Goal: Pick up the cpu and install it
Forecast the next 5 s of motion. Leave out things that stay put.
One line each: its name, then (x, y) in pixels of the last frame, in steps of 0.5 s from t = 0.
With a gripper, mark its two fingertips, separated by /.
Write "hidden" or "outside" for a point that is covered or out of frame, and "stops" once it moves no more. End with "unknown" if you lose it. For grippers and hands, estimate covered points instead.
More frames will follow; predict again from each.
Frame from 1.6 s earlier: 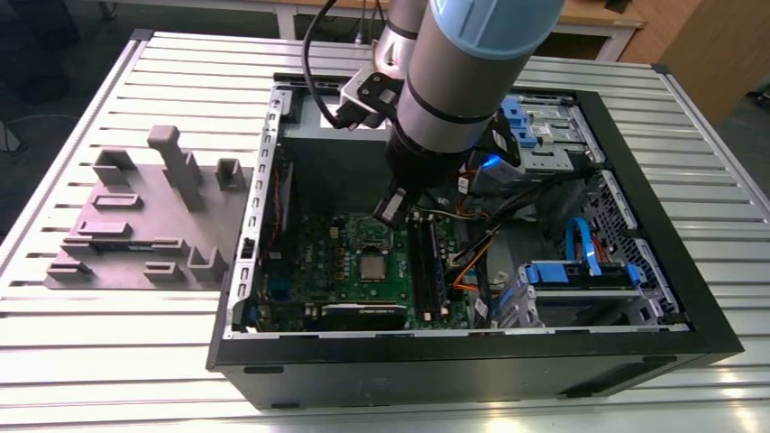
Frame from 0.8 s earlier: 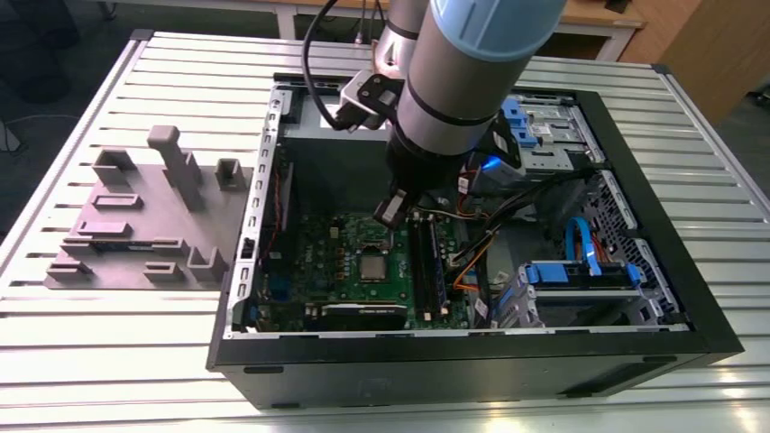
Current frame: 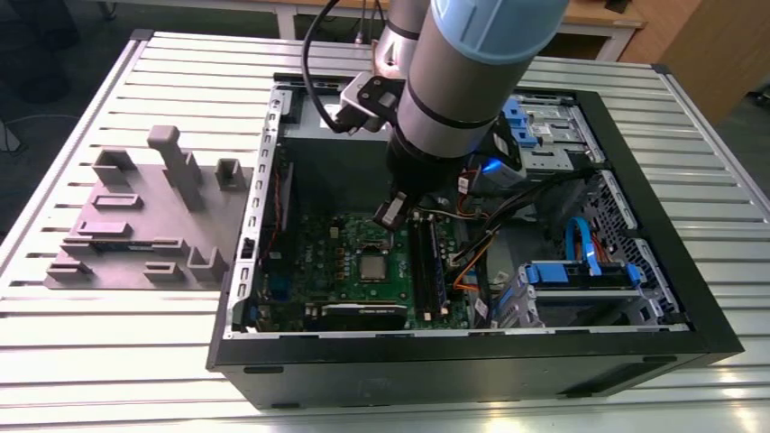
metal CPU socket cover: (373, 238) (373, 238) (373, 238) (373, 238) (373, 238) (373, 239) (373, 243) (373, 265) stops

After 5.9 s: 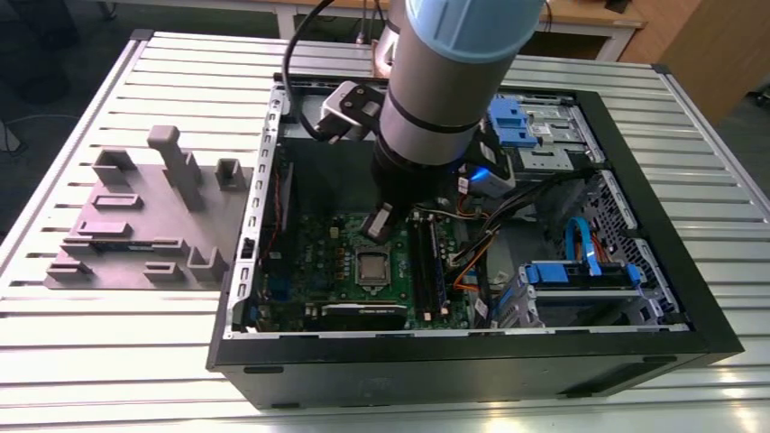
gripper: (390, 233)/(390, 234) (387, 233)/(386, 234) (386, 233)/(386, 234) (386, 233)/(385, 234) (391, 233)/(390, 233) (403, 228)/(403, 228) (408, 224)/(408, 224) (411, 218)/(411, 218) (412, 211)/(412, 211) stops

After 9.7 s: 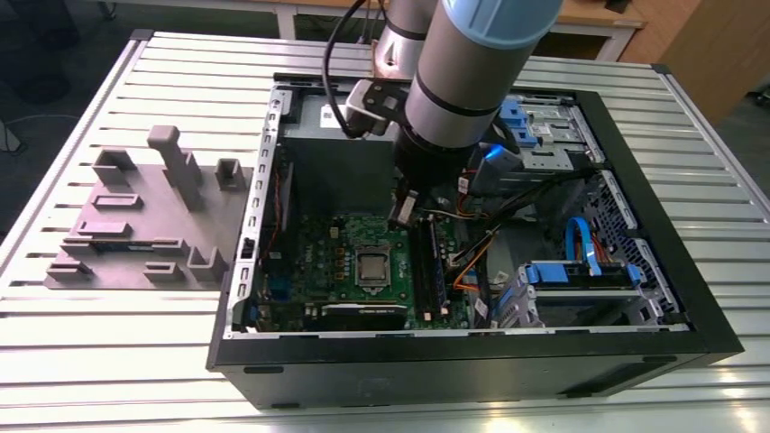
gripper: (403, 221)/(402, 221) (402, 222)/(402, 223) (402, 226)/(402, 226) (403, 229)/(403, 230) (402, 232)/(402, 233) stops

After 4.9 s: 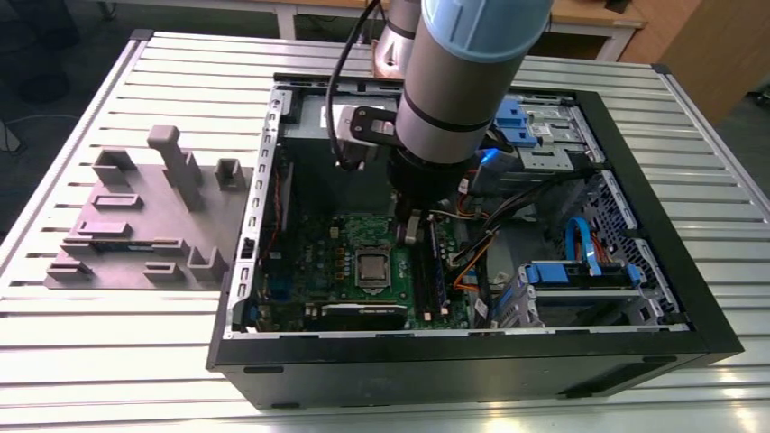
gripper: (403, 236)/(403, 236) (402, 238)/(402, 239) (401, 241)/(401, 241) (399, 243)/(399, 244) (398, 248)/(398, 248) (398, 253)/(398, 253) (398, 256)/(398, 256) (399, 259)/(399, 259) (401, 263)/(401, 263) stops

